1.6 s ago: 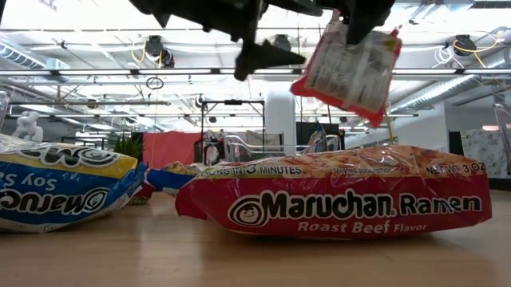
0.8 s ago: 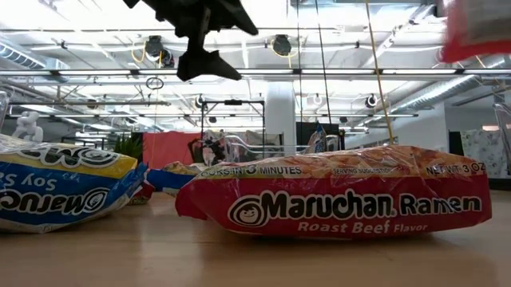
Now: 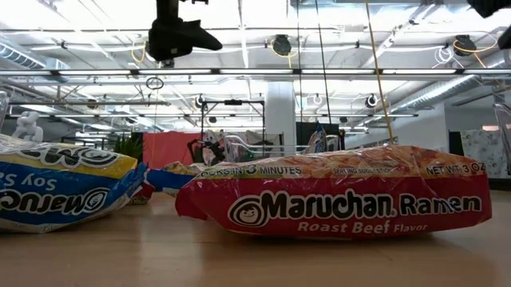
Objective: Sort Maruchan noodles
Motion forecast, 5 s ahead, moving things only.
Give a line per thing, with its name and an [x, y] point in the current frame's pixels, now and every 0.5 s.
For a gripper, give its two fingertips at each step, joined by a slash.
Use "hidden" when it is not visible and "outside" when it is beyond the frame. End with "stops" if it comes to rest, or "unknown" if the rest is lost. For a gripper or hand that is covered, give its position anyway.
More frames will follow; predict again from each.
robot's left gripper: [219, 48]/outside [219, 48]/outside [226, 55]/outside [230, 60]/outside [229, 57]/outside [221, 50]/outside [210, 54]/outside [223, 41]/outside [219, 2]/outside outside outside
robot's right gripper: outside outside outside outside outside outside outside outside/[339, 7] [398, 51]/[356, 79] [417, 102]/[366, 126] [410, 117]/[357, 136]

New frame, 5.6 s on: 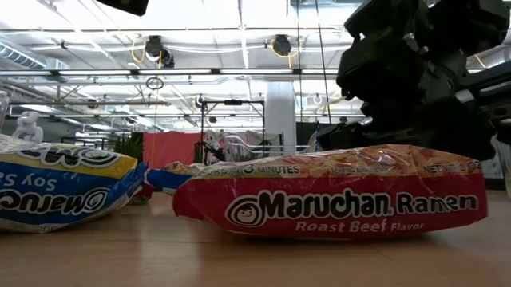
red roast beef ramen packet: [335, 193] [323, 178] [312, 161] [311, 143] [313, 147] [314, 149] [320, 152] [337, 138] [341, 113] [326, 181] [326, 181]
robot's left gripper: outside outside outside [250, 72]/[279, 15] [281, 99]/[296, 36] [289, 147]/[303, 96] [296, 149]/[301, 111] [301, 141]/[306, 122] [307, 80]/[311, 56] [298, 59]/[300, 35] [258, 100]/[266, 78]
robot's right gripper: [394, 202]/[345, 204] [365, 196]/[362, 197] [338, 107]/[338, 107] [331, 93]/[331, 93] [336, 101]/[336, 101] [336, 106]/[336, 106] [332, 109]/[332, 109] [333, 107]/[332, 108] [360, 32]/[359, 57] [358, 23]/[365, 67] [372, 21]/[377, 67]

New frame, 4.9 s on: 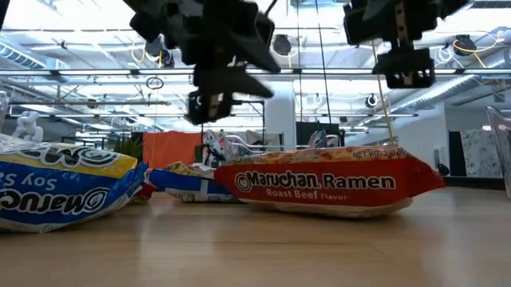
red roast beef ramen packet: [326, 181] [326, 181] [326, 181] [327, 181] [330, 181] [357, 182] [389, 183] [398, 183] [402, 183] [406, 178] [406, 161]
blue soy sauce ramen packet: [212, 184] [212, 184] [212, 184] [215, 184] [222, 184] [230, 185] [235, 186] [238, 186] [239, 186] stops
robot's left gripper: [267, 94]/[273, 71] [233, 123]/[254, 74] [208, 142]/[219, 100] [197, 161]/[204, 146] [228, 179]/[240, 170] [258, 188]/[263, 184] [291, 163]/[294, 157] [276, 177]/[277, 174] [280, 195]/[286, 194] [311, 186]/[315, 185] [323, 107]/[323, 107]
robot's right gripper: [366, 21]/[376, 66] [364, 21]/[359, 64] outside/[357, 42] [377, 0]/[367, 45] [388, 4]/[376, 48] [407, 12]/[390, 56] [406, 12]/[393, 57] [403, 13]/[392, 57] [397, 20]/[387, 61] [397, 21]/[386, 62] [396, 3]/[387, 47]

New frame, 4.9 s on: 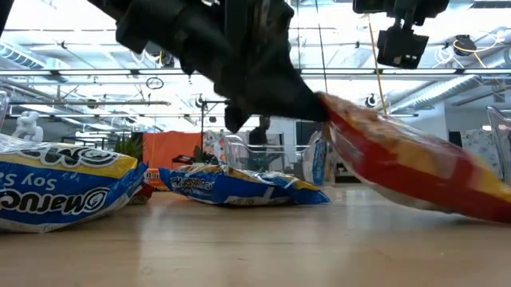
red roast beef ramen packet: [410, 162] [397, 159] [395, 157] [387, 153] [382, 145] [380, 92] [353, 30] [331, 4] [339, 0] hidden hidden
robot's left gripper: [325, 117]/[326, 117] [320, 105]/[320, 105] [326, 95]/[326, 95] [331, 87]/[331, 87] [334, 82]/[335, 82] [310, 75]/[322, 49] [282, 31]/outside [279, 47]/outside [268, 11]/outside outside outside
robot's right gripper: [397, 8]/[388, 52] [389, 8]/[375, 50] [372, 40]/[350, 100] [405, 80]/[374, 139] [372, 110]/[360, 135] [374, 62]/[366, 84] [346, 18]/[340, 38] [348, 4]/[343, 22] outside outside outside

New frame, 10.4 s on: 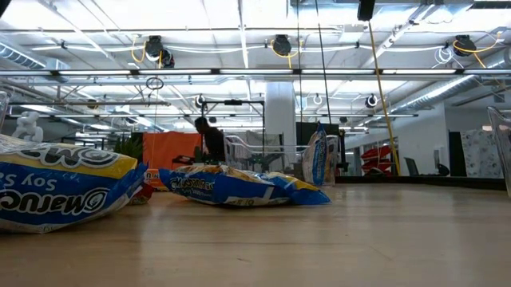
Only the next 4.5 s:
blue soy sauce ramen packet: [242, 187] [242, 187] [242, 187] [242, 187] [242, 187] [241, 186] [237, 185] [236, 185] [233, 185] [232, 185]
robot's left gripper: outside outside [104, 6]/outside [117, 4]/outside [122, 3]/outside [127, 7]/outside [130, 15]/outside [166, 47]/[180, 7] [182, 149]/[200, 119] [184, 196]/[210, 169]
robot's right gripper: outside outside outside/[259, 3] [299, 76]/[301, 96] [316, 121]/[313, 137] [294, 184]/[292, 193] [291, 207]/[291, 209] [293, 194]/[293, 196] [304, 198]/[303, 198] [304, 198]/[304, 198]

